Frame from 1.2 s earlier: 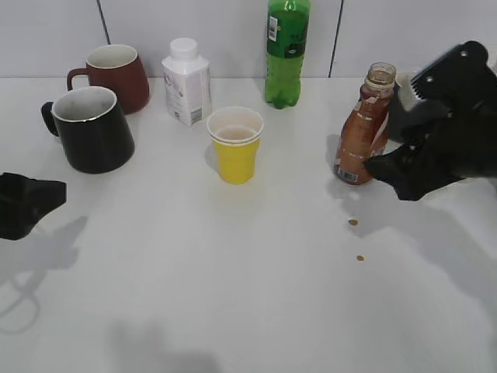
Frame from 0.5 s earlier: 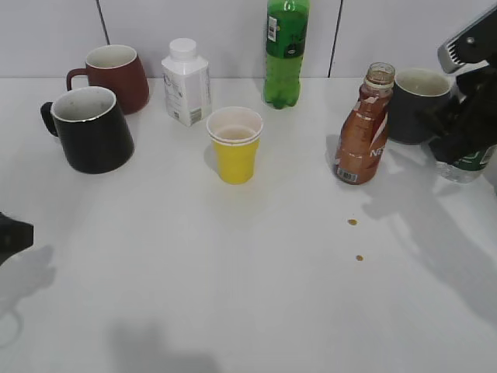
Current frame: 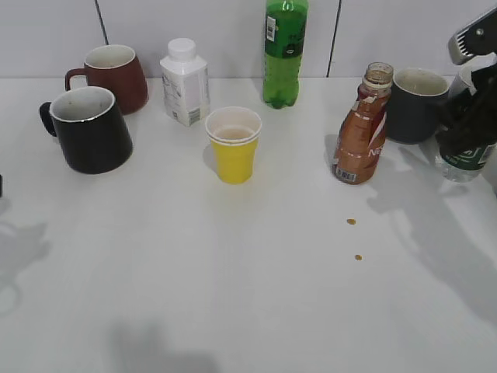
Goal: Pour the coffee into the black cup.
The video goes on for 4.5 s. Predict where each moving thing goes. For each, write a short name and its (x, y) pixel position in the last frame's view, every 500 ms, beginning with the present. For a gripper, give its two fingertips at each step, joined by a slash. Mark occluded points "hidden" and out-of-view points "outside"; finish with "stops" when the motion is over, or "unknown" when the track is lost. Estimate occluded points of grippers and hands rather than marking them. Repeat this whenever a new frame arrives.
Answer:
robot's right gripper: (432, 110)/(472, 86) (456, 91)/outside outside outside outside stops

